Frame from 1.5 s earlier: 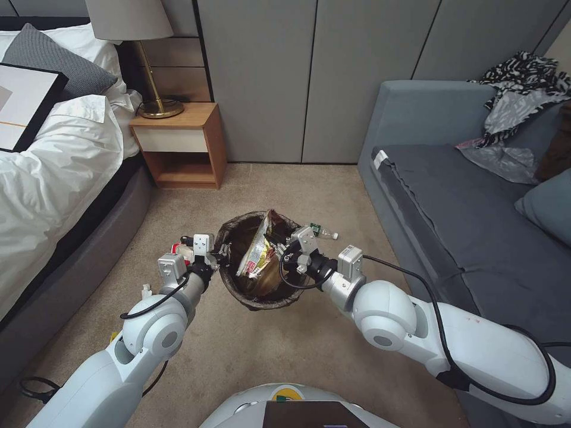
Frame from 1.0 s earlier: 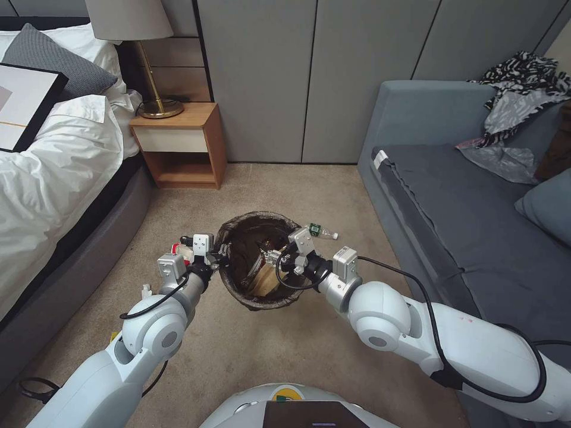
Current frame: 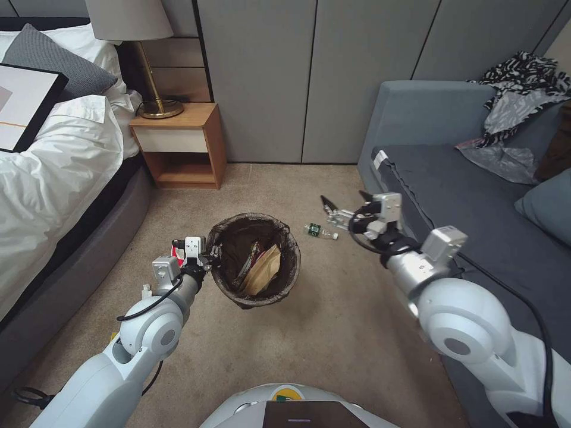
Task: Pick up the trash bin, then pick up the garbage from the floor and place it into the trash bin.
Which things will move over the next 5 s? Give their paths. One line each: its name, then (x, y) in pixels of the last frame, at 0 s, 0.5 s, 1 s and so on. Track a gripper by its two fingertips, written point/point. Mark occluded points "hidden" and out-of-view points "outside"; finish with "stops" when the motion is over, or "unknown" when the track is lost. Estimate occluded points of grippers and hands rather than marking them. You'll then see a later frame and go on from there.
plastic bottle with green label: (320, 231) (320, 231) (320, 231) (321, 235) (323, 247) (327, 267) (332, 292) (334, 306) (337, 319) (339, 333) (339, 333)
crushed red paper cup: (182, 255) (182, 255) (182, 256) (180, 260) (177, 266) hidden hidden hidden hidden hidden hidden
robot's right gripper: (347, 195)/(312, 201) (377, 198)/(340, 200) (403, 229)/(361, 230) (402, 231)/(361, 231) (404, 228)/(363, 227) (404, 226)/(362, 226) (403, 225)/(362, 225) (404, 222)/(362, 222) (407, 229)/(365, 228) (390, 242)/(352, 246) (375, 251)/(344, 267)

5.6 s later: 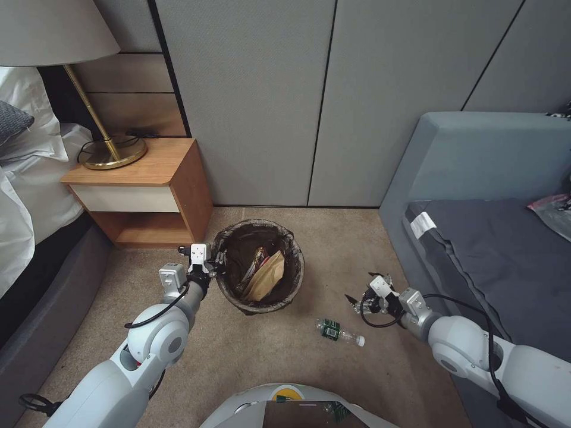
plastic bottle with green label: (339, 333) (339, 333) (339, 333) (339, 333) (339, 333) (339, 333) (338, 332) (333, 330) (331, 329) (331, 316) (333, 275)
robot's right gripper: (370, 273)/(347, 294) (364, 275)/(342, 296) (344, 288)/(325, 310) (338, 308)/(319, 331) (335, 318)/(317, 340) (338, 319)/(320, 340) (337, 320)/(319, 340) (334, 322)/(318, 341) (329, 323)/(318, 335) (328, 316)/(322, 321) (331, 271)/(323, 275)

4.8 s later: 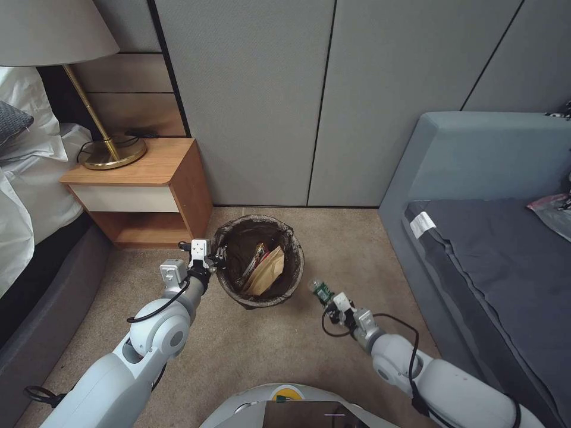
plastic bottle with green label: (328, 299) (341, 239) (323, 221) (306, 203) (290, 205) (275, 222) (259, 239) (251, 265) (249, 279) (247, 281) (245, 282)
robot's right gripper: (327, 290)/(319, 295) (341, 235)/(332, 238) (350, 183)/(339, 187) (316, 182)/(304, 190) (275, 204)/(266, 214) (260, 231)/(251, 241) (257, 240)/(248, 250) (265, 236)/(240, 263) (270, 225)/(242, 252) (320, 170)/(285, 188) (416, 186)/(374, 187)

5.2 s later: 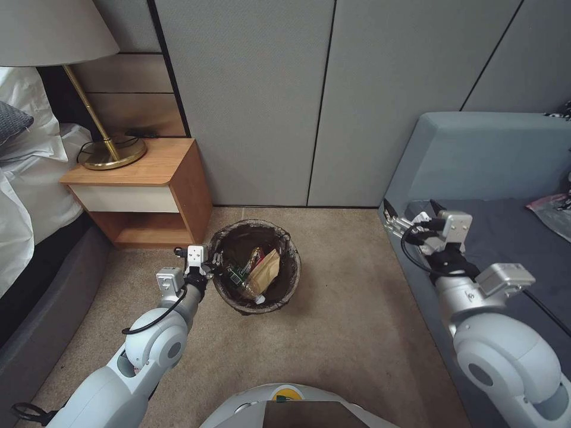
crushed red paper cup: hidden hidden hidden hidden (151, 355) hidden (192, 329) (215, 319) (239, 310) (262, 304) (284, 302)
robot's right gripper: (433, 202)/(388, 201) (435, 242)/(388, 235) (437, 246)/(389, 238) (437, 243)/(389, 235) (431, 242)/(384, 235) (428, 243)/(382, 237) (424, 245)/(378, 239) (422, 245)/(376, 239) (418, 244)/(373, 238) stops

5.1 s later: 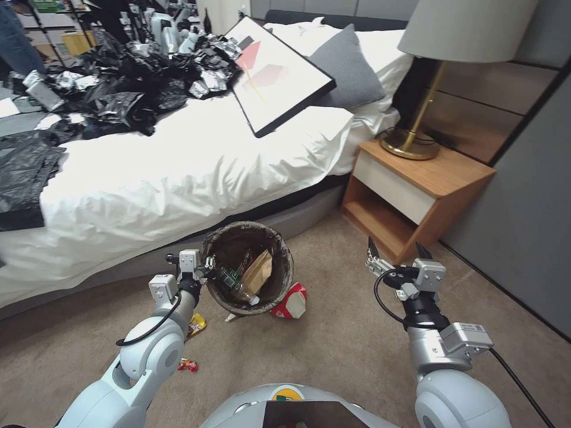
crushed red paper cup: (289, 301) (311, 306) (319, 308) stops
robot's right gripper: (416, 245)/(372, 240) (417, 242)/(372, 237) (419, 240)/(374, 234) (420, 237)/(377, 232) (394, 244)/(355, 239) (335, 270)/(307, 261) (321, 281)/(296, 267) (330, 281)/(306, 266) (334, 287)/(310, 271) (336, 293)/(311, 277) (342, 307)/(316, 291)

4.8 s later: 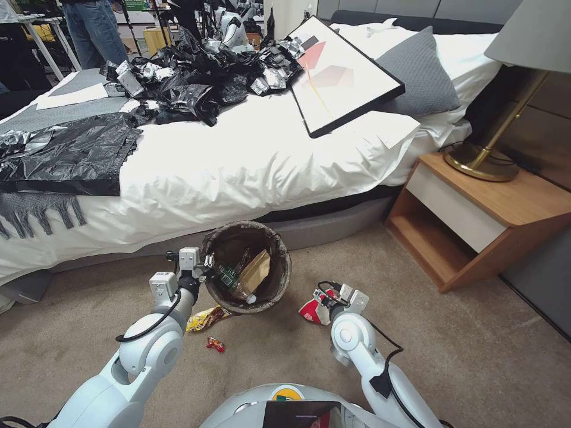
trash bin with dark liner: (245, 267) (245, 267) (245, 267) (244, 267) (244, 266) (244, 265) (244, 265) (245, 267) (248, 272) (250, 277) (251, 278)
foil snack bag: (243, 263) (242, 263) (242, 262) (242, 262) (242, 262) (242, 261) (241, 261) (241, 262) (244, 268) (246, 272) (247, 274)
plastic bottle with green label: (234, 284) (234, 283) (234, 282) (234, 282) (234, 281) (234, 280) (234, 280) (234, 282) (236, 289) (238, 294) (238, 295)
crushed red paper cup: (319, 308) (319, 308) (319, 308) (319, 307) (319, 308) (320, 309) (322, 302) (330, 275) (354, 226) (354, 193) (334, 186)
robot's right gripper: (343, 305)/(317, 288) (333, 309)/(308, 295) (332, 311)/(308, 298) (330, 312)/(309, 301) (329, 314)/(313, 306) (327, 313)/(320, 310) (325, 306)/(325, 306) (333, 280)/(333, 280) (368, 226)/(368, 226) (367, 179)/(367, 179) (324, 194)/(324, 194)

